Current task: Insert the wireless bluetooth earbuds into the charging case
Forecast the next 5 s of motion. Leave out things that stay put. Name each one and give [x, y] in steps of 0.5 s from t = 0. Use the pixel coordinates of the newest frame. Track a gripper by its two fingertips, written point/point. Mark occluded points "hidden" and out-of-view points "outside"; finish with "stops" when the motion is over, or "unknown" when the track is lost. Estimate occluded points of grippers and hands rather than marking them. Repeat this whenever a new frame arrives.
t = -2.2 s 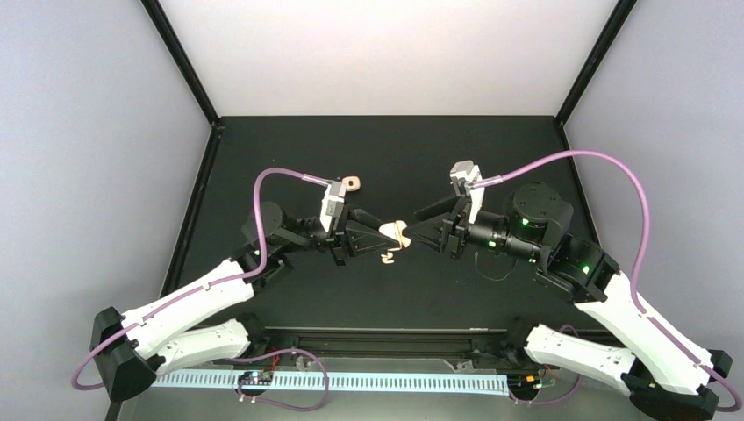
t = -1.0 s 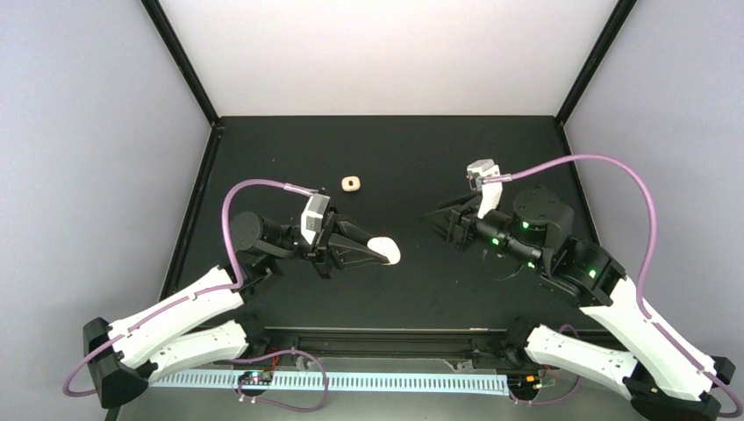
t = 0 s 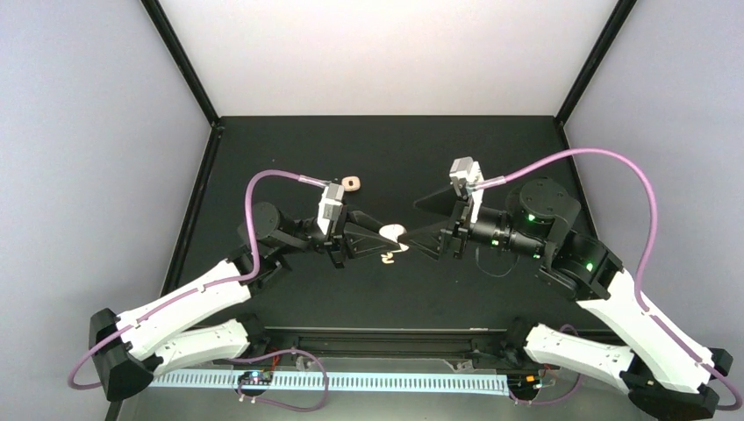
white charging case: [394, 238] [394, 235] [394, 233] [394, 233] [393, 234] [392, 235] [394, 232] [401, 230] [412, 230] [419, 230] [428, 222]
left gripper: [393, 229]/[401, 247] [392, 228]/[399, 245] [391, 227]/[396, 243] [391, 227]/[396, 243] [389, 228]/[395, 245] [388, 230]/[395, 246] [391, 227]/[399, 243] [396, 226]/[402, 242] [404, 231]/[403, 245] [406, 223]/[407, 249] [411, 205]/[416, 236]
right gripper: [413, 205]/[398, 238] [416, 206]/[401, 234] [418, 207]/[403, 229] [421, 206]/[403, 228] [421, 208]/[403, 228] [412, 215]/[401, 231] [408, 216]/[401, 230] [409, 216]/[406, 228] [413, 214]/[417, 226] [417, 214]/[422, 226] [430, 208]/[434, 222]

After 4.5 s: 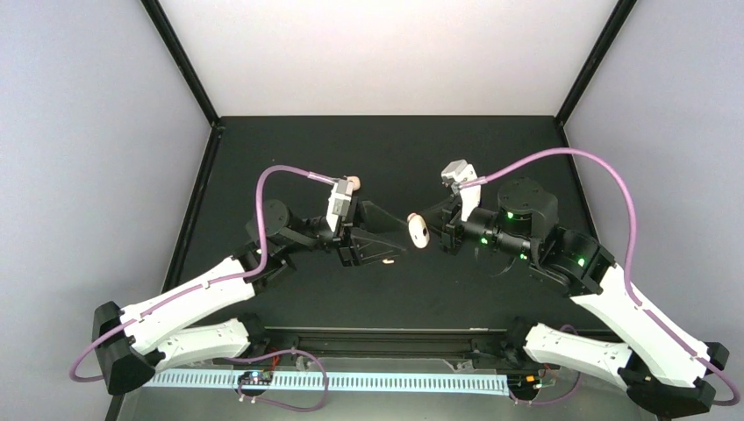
white charging case: [418, 230] [428, 222] [437, 214] [440, 215] [443, 215] [442, 216] [433, 227] [401, 242] [357, 229] [328, 244] [312, 259]
left gripper: [406, 223]/[407, 249] [411, 205]/[416, 236] [417, 186]/[424, 222] [433, 202]/[434, 232] [437, 207]/[439, 226] [435, 208]/[439, 228] [426, 218]/[429, 237] [395, 239]/[402, 256] [355, 229]/[362, 241] [328, 246]/[335, 256] [314, 260]/[322, 272]
right gripper: [417, 214]/[422, 226] [430, 208]/[434, 222] [443, 201]/[445, 218] [446, 203]/[449, 220] [447, 204]/[451, 221] [447, 204]/[450, 221] [439, 210]/[442, 223] [431, 204]/[418, 231] [403, 237]/[395, 247] [394, 244]/[390, 252] [391, 244]/[390, 253]

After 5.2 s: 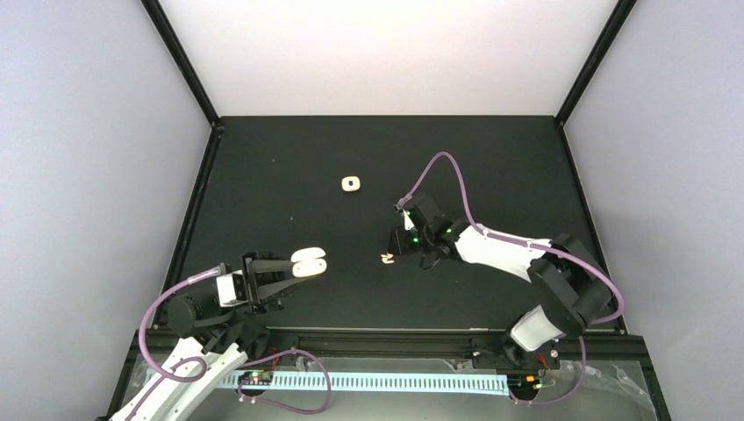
white charging case: [308, 263] [312, 261] [314, 259] [317, 258] [319, 258] stops
white earbud: [387, 255] [387, 255] [389, 254] [391, 254] [391, 254] hidden hidden hidden hidden [405, 256] hidden
left gripper: [310, 264]/[319, 276] [313, 262]/[322, 273] [316, 261]/[325, 272] [318, 260]/[327, 271] [320, 259]/[328, 271] stops
right gripper: [391, 244]/[389, 254] [388, 243]/[389, 254] [388, 245]/[392, 255] [387, 247]/[394, 256] [387, 247]/[395, 257] [396, 242]/[405, 256] [397, 242]/[409, 257] [394, 247]/[406, 263] [398, 248]/[408, 263] [398, 251]/[410, 257] [399, 255]/[407, 263]

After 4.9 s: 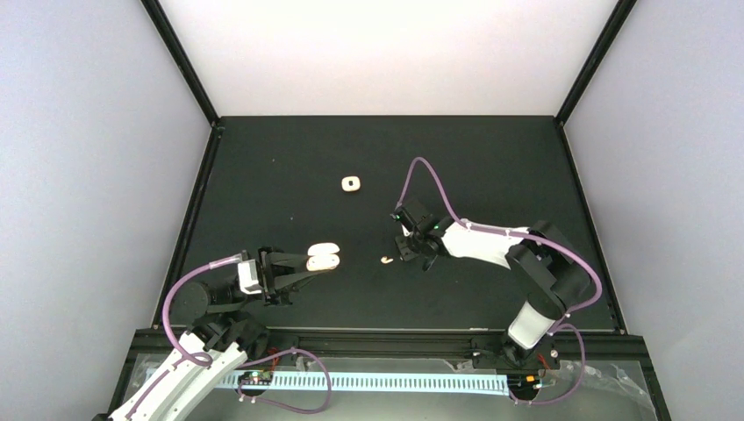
white charging case: [323, 257] [323, 257] [324, 257] [325, 257] [325, 257] [325, 257] [325, 257] [323, 258] [323, 258] [327, 254] [338, 231]
white earbud: hidden hidden [401, 259] [401, 259] [401, 259] [401, 259] [401, 260] [403, 261] [403, 262] [409, 248] [424, 189]
left gripper: [324, 259]/[334, 270] [324, 259]/[334, 270] [325, 259]/[334, 270] [326, 259]/[335, 270] [327, 259]/[335, 270] [327, 259]/[335, 270] [327, 259]/[335, 270] [325, 260]/[333, 271] [324, 261]/[332, 271] [328, 256]/[336, 267] [338, 232]/[347, 245]
right gripper: [401, 254]/[408, 261] [393, 263]/[401, 273] [393, 254]/[407, 258] [393, 254]/[407, 262] [393, 256]/[407, 264] [393, 256]/[407, 264] [395, 258]/[405, 266] [398, 259]/[405, 267] [400, 260]/[405, 269] [406, 246]/[412, 255] [426, 186]/[424, 195]

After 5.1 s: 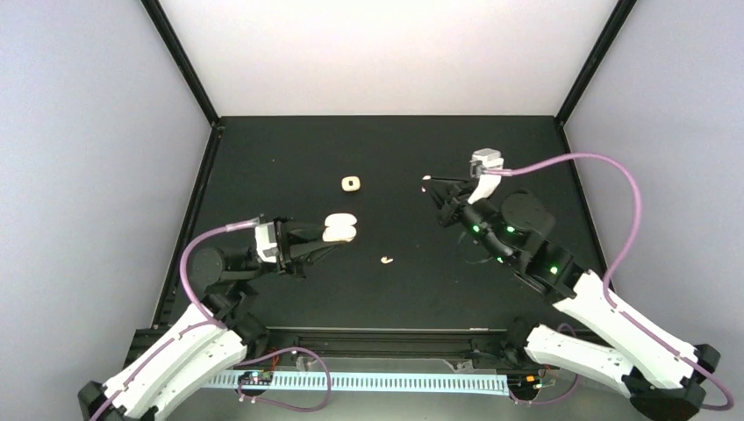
white charging case: [339, 228] [398, 181] [424, 155] [437, 155] [441, 160] [439, 161] stops
white earbud: [425, 181] [459, 158] [451, 156] [440, 158] [436, 159] [437, 160] [437, 160] [434, 161] [436, 162] [441, 164] [442, 167]
left gripper: [339, 229]/[349, 242] [398, 183]/[408, 196] [423, 160]/[435, 171] [432, 160]/[441, 171] [435, 166]/[443, 177] stops
right gripper: [429, 178]/[425, 187] [465, 155]/[457, 164] [456, 153]/[447, 163] [445, 153]/[435, 162] [442, 154]/[431, 162] [444, 155]/[434, 163] [443, 155]/[432, 163] [439, 156]/[429, 164] [441, 155]/[430, 167] [449, 153]/[435, 168] [459, 145]/[443, 160]

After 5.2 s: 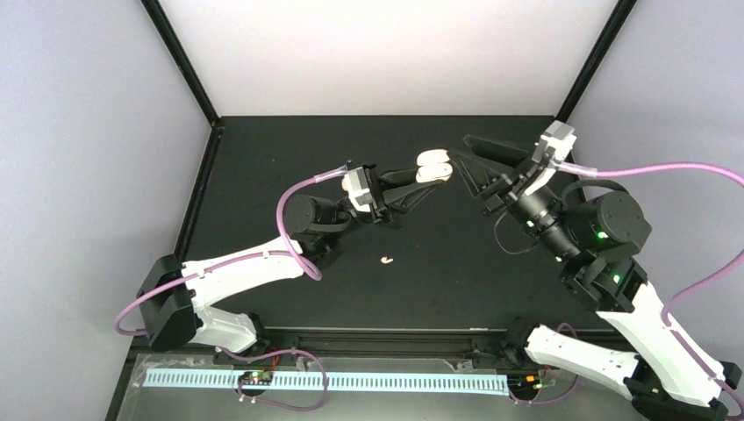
white charging case: [434, 166] [432, 167] [372, 187] [326, 218] [312, 236] [312, 239] [311, 240] [310, 240] stops
white earbud: [442, 170] [440, 172] [381, 189] [335, 220] [322, 237] [321, 240] [320, 241] [319, 241] stops
left gripper: [432, 171]/[444, 180] [430, 173]/[442, 181] [372, 191]/[383, 200] [326, 222]/[338, 231] [312, 239]/[324, 248] [312, 242]/[324, 250] [311, 243]/[323, 251] [310, 244]/[321, 251] stops
right gripper: [464, 138]/[448, 152] [452, 140]/[435, 154] [470, 162]/[451, 173] [409, 216]/[407, 229] [389, 240]/[394, 251] [390, 244]/[396, 255] [385, 250]/[392, 263] [378, 258]/[388, 274] [373, 261]/[388, 275] stops

